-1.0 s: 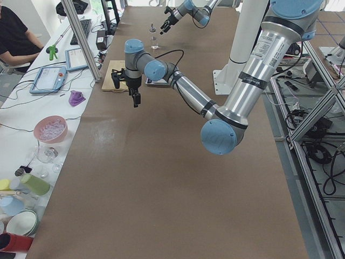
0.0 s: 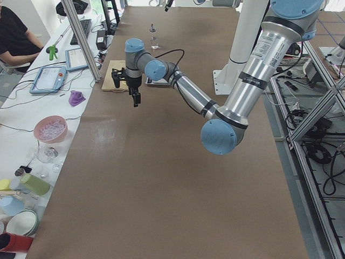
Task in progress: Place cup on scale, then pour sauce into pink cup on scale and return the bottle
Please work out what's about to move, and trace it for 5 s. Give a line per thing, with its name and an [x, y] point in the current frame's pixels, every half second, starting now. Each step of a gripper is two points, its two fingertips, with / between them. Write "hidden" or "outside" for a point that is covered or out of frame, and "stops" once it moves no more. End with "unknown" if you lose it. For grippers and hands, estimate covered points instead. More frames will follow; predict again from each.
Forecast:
robot's left gripper: [136, 107]/[131, 96] [134, 104]/[131, 93] [117, 112]/[118, 100] [107, 145]/[109, 129] [125, 187]/[124, 167] [134, 190]/[134, 169] [137, 192]/[138, 172] [137, 196]/[138, 175] stops
robot's right gripper: [166, 11]/[166, 9] [158, 4]/outside [160, 2]/outside [166, 7]/[167, 4] [170, 9]/[170, 6] [173, 9]/[174, 6] [175, 8]/[175, 4] [175, 5]/[175, 2] [177, 4]/[178, 0] stops

